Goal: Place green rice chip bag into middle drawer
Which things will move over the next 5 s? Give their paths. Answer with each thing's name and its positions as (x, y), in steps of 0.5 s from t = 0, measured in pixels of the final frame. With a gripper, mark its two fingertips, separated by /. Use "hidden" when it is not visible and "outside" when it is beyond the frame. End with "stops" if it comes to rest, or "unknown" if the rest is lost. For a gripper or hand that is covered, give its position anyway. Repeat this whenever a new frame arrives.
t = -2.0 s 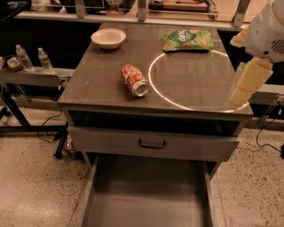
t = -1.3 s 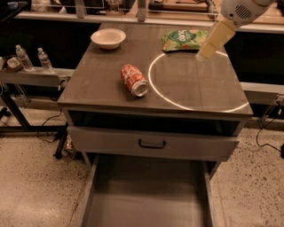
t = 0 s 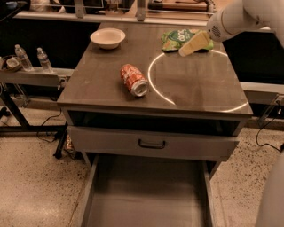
green rice chip bag: (187, 41) (187, 41) (187, 41) (187, 41) (185, 40) (183, 38) (183, 33) (182, 29) (182, 25) (181, 22) (190, 24)
robot gripper: (181, 54)/(193, 29) (181, 51)/(192, 30) (181, 48)/(190, 31) (183, 49)/(191, 31) (185, 48)/(190, 36) (188, 45)/(190, 38) (190, 37)/(192, 32) (191, 30)/(193, 26) (193, 25)/(195, 20) (194, 19)/(196, 14) (206, 21)/(209, 15)

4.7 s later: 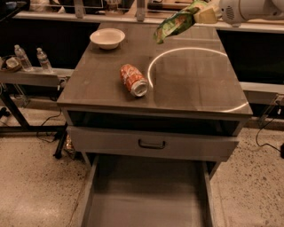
green rice chip bag: (181, 21) (195, 26) (216, 33) (238, 48) (254, 80) (270, 111) (272, 131) (264, 158) (248, 190) (235, 207) (228, 209)
robot gripper: (194, 17)/(197, 12) (212, 23)/(215, 17) (236, 29)/(239, 23) (254, 34)/(257, 27) outside outside outside outside outside (260, 211)/(263, 201) (252, 214)/(255, 204)

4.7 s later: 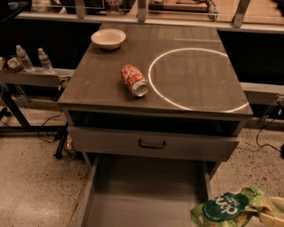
green rice chip bag: (233, 209) (225, 209) (197, 207) (167, 203) (155, 192) (149, 190) (149, 190) (147, 201) (146, 204) stops
robot gripper: (257, 215)/(260, 204) (250, 214)/(253, 204) (218, 211)/(222, 203) (184, 205)/(188, 198) (168, 194)/(172, 188) (161, 190)/(165, 184) (158, 188)/(162, 182) (152, 199)/(179, 177) (160, 205)/(195, 177) (190, 203)/(229, 177) (214, 197)/(260, 166)

